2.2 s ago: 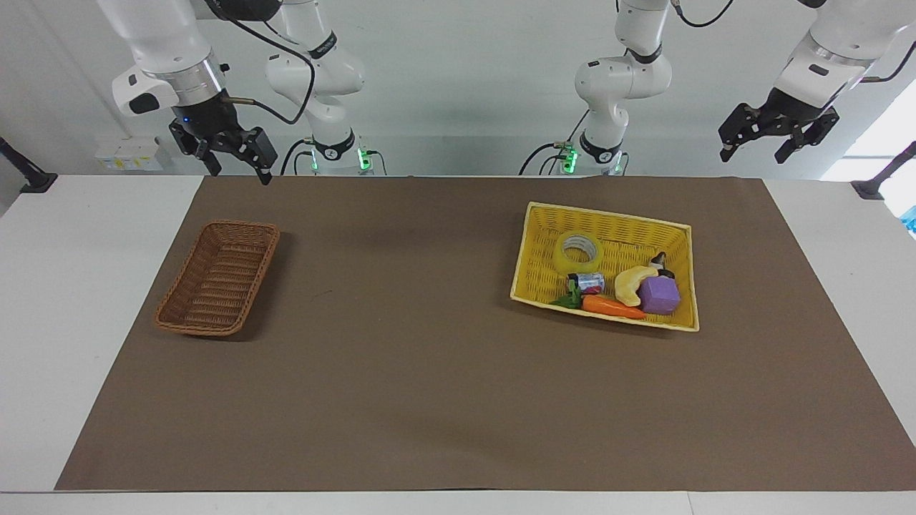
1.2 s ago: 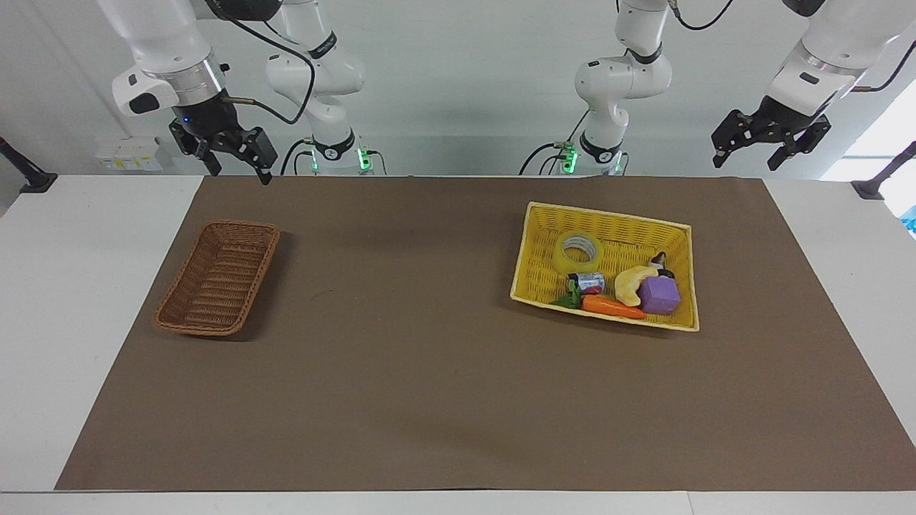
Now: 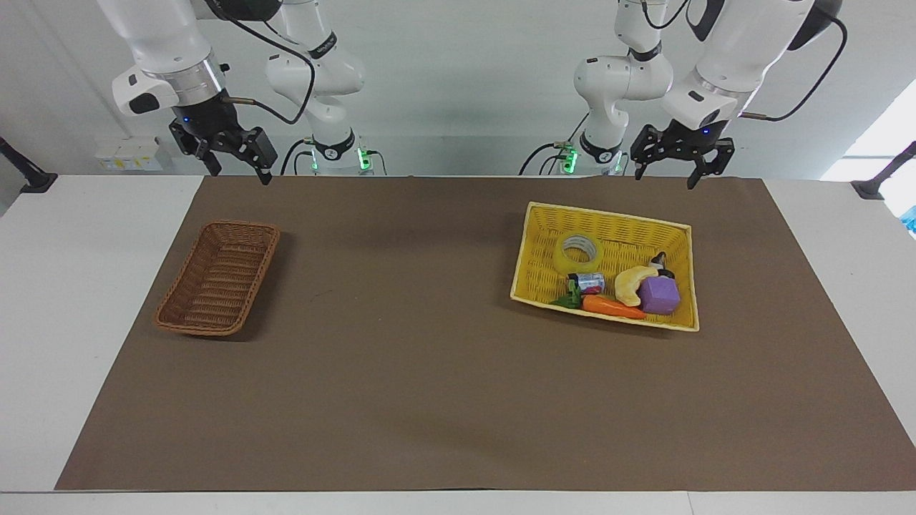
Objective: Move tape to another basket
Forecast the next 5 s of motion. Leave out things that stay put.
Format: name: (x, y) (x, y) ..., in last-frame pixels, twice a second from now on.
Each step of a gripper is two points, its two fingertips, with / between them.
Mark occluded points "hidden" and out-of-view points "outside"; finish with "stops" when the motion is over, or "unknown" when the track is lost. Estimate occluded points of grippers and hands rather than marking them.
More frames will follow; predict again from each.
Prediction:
yellow tape roll: (578, 253) (578, 253) (577, 254) (573, 255) (570, 256) (587, 233) (544, 216) (500, 199) (461, 181) (442, 172) (437, 170)
robot's left gripper: (628, 184)/(674, 191) (614, 212)/(655, 215) (592, 240)/(630, 241) (582, 260)/(594, 260) (596, 256)/(604, 256) (600, 236)/(608, 236) (539, 216)/(547, 218) (484, 196)/(492, 200) (462, 185)/(470, 189) (454, 182)/(462, 186) (449, 179)/(457, 183)
robot's right gripper: (219, 173)/(266, 181) (219, 173)/(266, 181) (219, 173)/(266, 181) (218, 173)/(265, 181) (231, 177)/(280, 179) (296, 186)/(343, 181) (357, 191)/(400, 178) (400, 188)/(436, 172) (407, 184)/(438, 169) (403, 177)/(433, 163) (412, 173)/(431, 163)

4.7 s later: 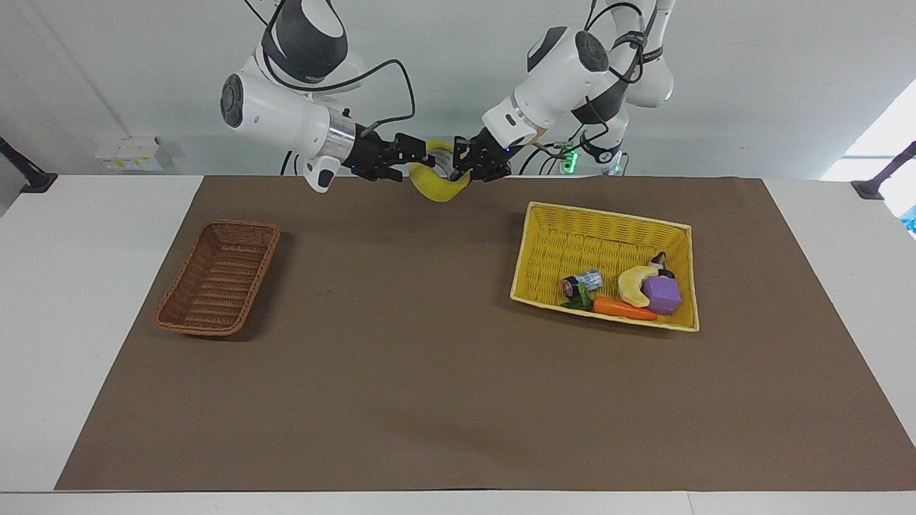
yellow tape roll: (439, 172) (435, 169) (421, 177) (352, 215) (286, 245) (233, 264) (214, 269) (216, 270) (216, 268) (211, 271) (209, 272)
robot's left gripper: (452, 181)/(460, 185) (448, 179)/(456, 182) (444, 163)/(473, 178) (500, 180)/(531, 192) (566, 215)/(604, 219) (649, 215)/(693, 219) (690, 166)/(742, 169) (709, 170)/(760, 172) stops
robot's right gripper: (402, 176)/(432, 162) (412, 172)/(431, 163) (388, 181)/(406, 174) (317, 214)/(337, 208) (244, 248)/(268, 240) (199, 255)/(223, 243) (192, 265)/(214, 252) (199, 263)/(222, 249) (202, 255)/(241, 237) (237, 240)/(283, 234) (240, 219)/(288, 222)

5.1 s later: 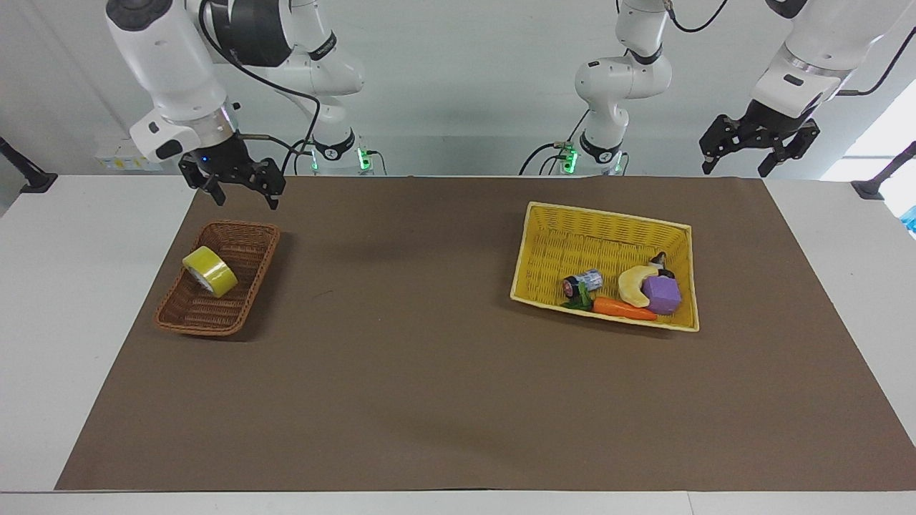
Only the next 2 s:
robot's right gripper: (230, 208)/(279, 212) (190, 157)/(240, 163) stops

